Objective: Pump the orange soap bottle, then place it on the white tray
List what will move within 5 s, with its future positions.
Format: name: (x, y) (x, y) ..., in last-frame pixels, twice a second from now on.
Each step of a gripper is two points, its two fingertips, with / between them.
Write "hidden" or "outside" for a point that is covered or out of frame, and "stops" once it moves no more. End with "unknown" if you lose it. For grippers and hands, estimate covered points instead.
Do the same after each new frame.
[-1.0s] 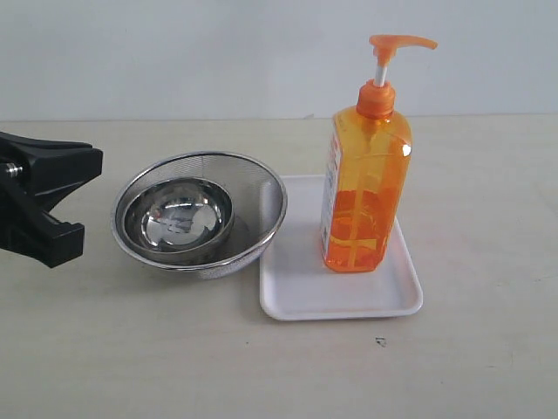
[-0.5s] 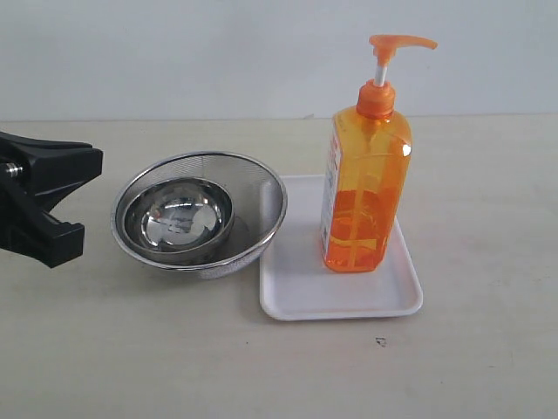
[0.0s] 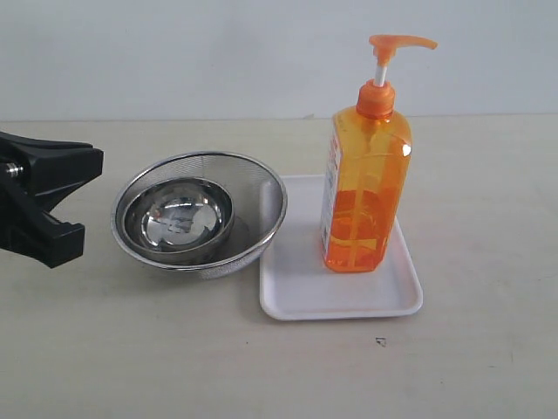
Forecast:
robot's left gripper: (93, 156)/(98, 158) (94, 157)/(98, 159) (94, 157)/(98, 159) (88, 151)/(93, 153) outside outside outside outside outside outside outside

